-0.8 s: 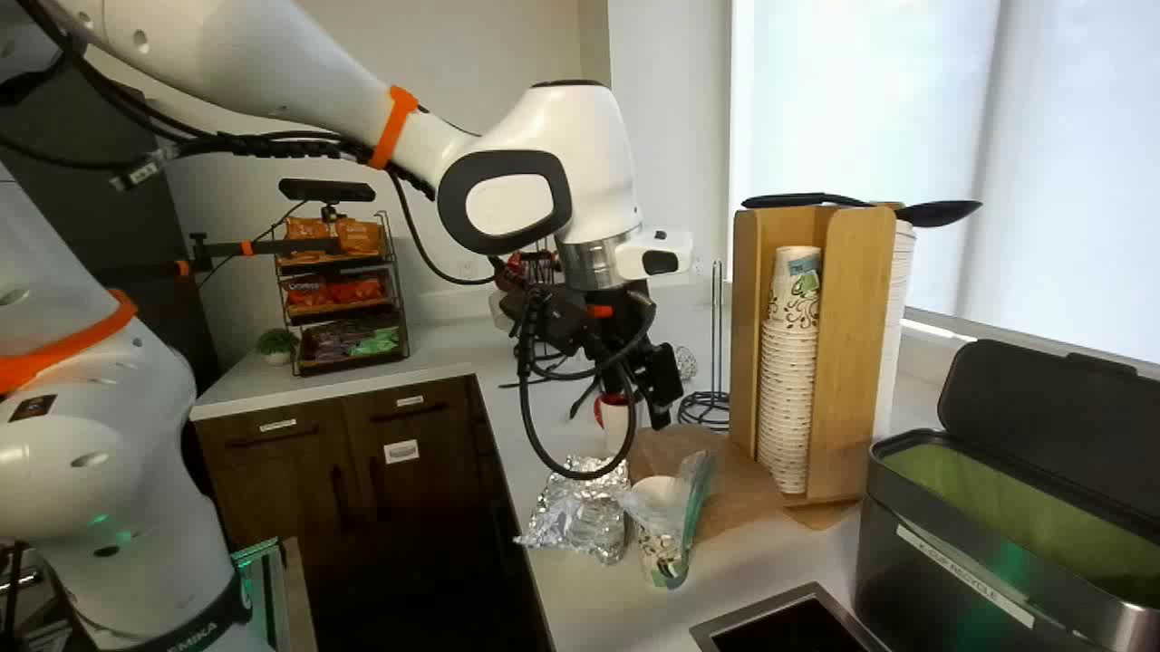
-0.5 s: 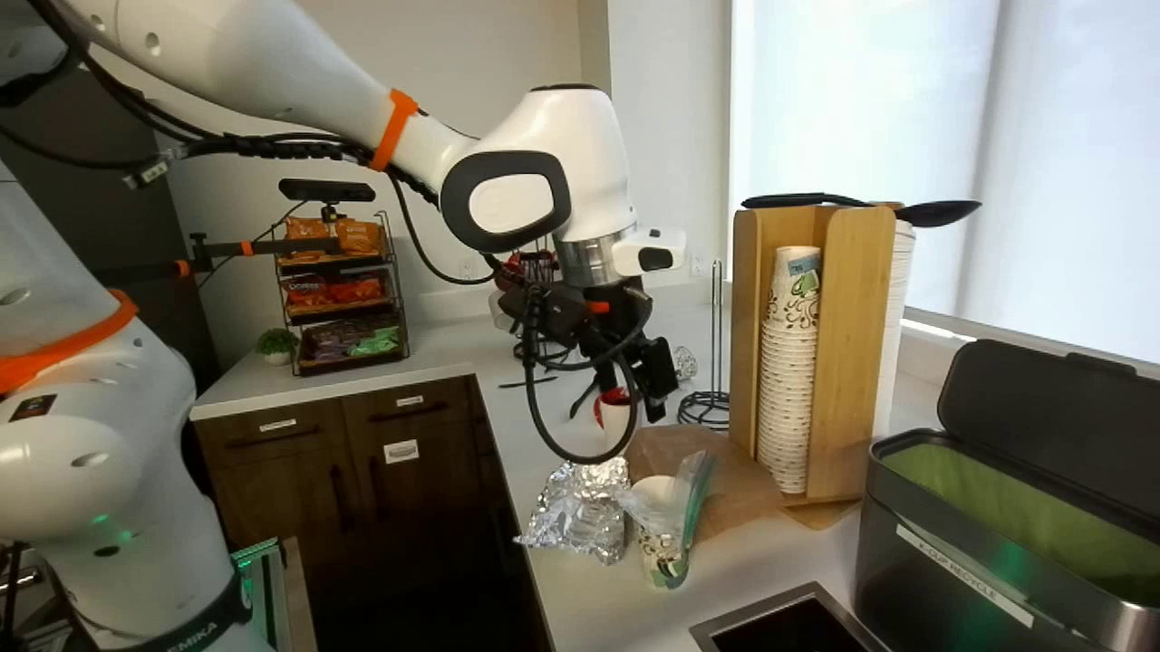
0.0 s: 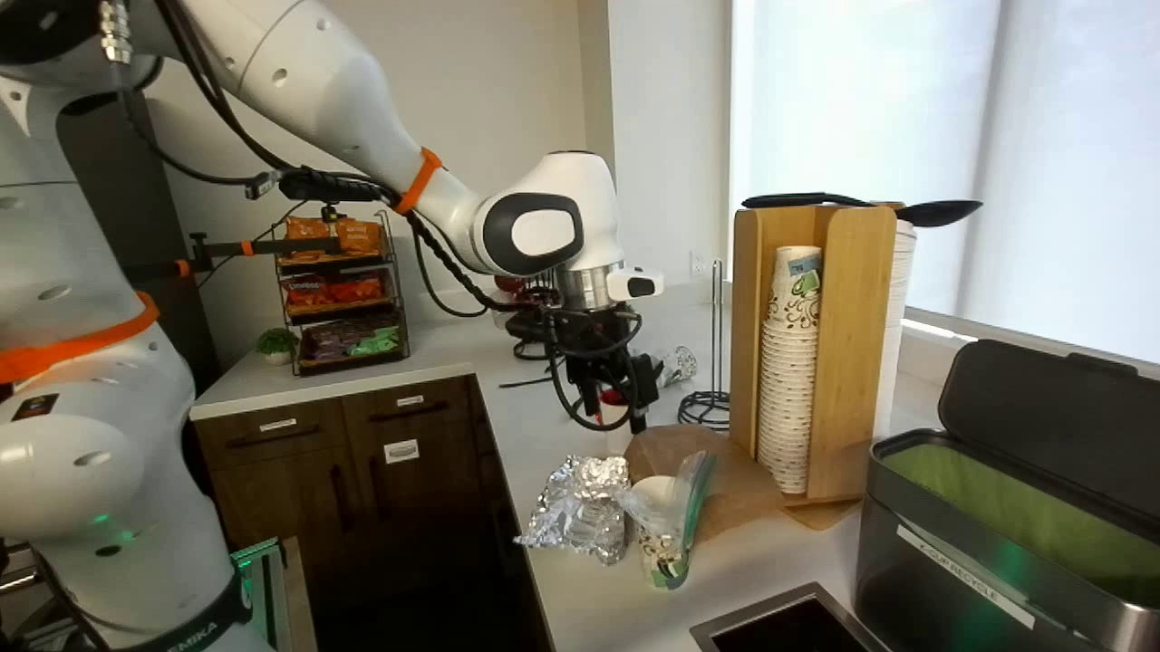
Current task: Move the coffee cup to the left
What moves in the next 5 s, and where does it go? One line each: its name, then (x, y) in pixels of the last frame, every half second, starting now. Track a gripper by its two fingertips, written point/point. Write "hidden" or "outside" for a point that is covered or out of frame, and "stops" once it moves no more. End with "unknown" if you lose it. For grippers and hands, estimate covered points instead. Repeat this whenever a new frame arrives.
patterned paper coffee cup: (662, 534) (662, 534) (662, 534) (661, 534) (660, 534) (651, 450) (642, 366) (604, 318) (587, 310) (569, 311) (554, 313)
clear plastic zip bag: (671, 503) (671, 503) (671, 503) (671, 502) (672, 500) (659, 408) (645, 317) (610, 277) (594, 272) (579, 275) (566, 279)
brown paper bag: (701, 478) (701, 478) (701, 478) (701, 478) (701, 480) (688, 452) (674, 424) (668, 478) (681, 496) stops
gripper: (638, 430)/(595, 415) (643, 482)/(608, 462) (667, 476)/(631, 455) (661, 487)/(635, 471) (649, 491)/(643, 487) (650, 419)/(648, 418) (613, 335)/(610, 336) (574, 295)/(571, 296) (560, 290)/(558, 290) (549, 284)/(546, 285) (535, 301)/(533, 302)

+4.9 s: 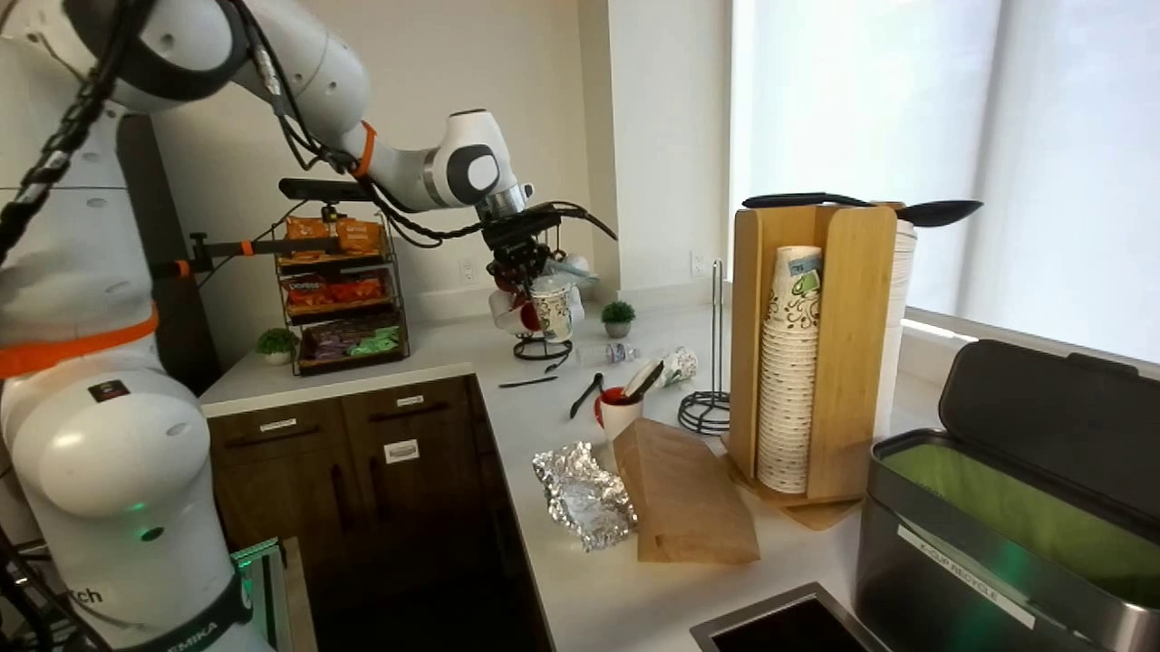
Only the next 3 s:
patterned paper coffee cup: (553, 312) (559, 324) (558, 340) (555, 357) (553, 375) stops
clear plastic zip bag: (565, 277) (570, 294) (570, 312) (570, 331) (569, 350) stops
gripper: (533, 297)/(531, 298) (543, 312)/(542, 313) (542, 336)/(540, 337) (540, 362)/(538, 364) (547, 343)/(526, 352) (533, 321)/(497, 331) (520, 343)/(480, 350)

